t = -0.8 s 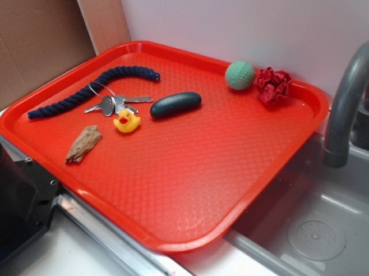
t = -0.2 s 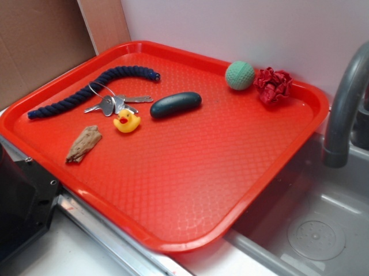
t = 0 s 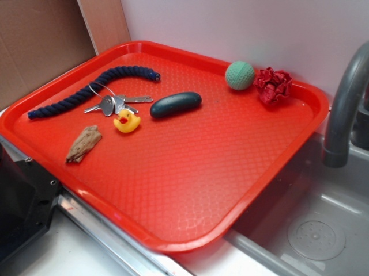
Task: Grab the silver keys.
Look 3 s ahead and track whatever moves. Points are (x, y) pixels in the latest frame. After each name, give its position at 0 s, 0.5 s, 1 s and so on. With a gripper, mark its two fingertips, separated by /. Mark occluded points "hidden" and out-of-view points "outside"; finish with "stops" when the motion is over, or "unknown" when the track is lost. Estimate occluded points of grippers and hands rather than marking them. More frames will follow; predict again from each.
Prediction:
robot's right gripper: outside (40, 18)/(84, 0) (42, 33)/(87, 15) (73, 64)/(112, 46) (86, 91)/(124, 79) (102, 100)/(132, 93) (111, 95)/(124, 92)

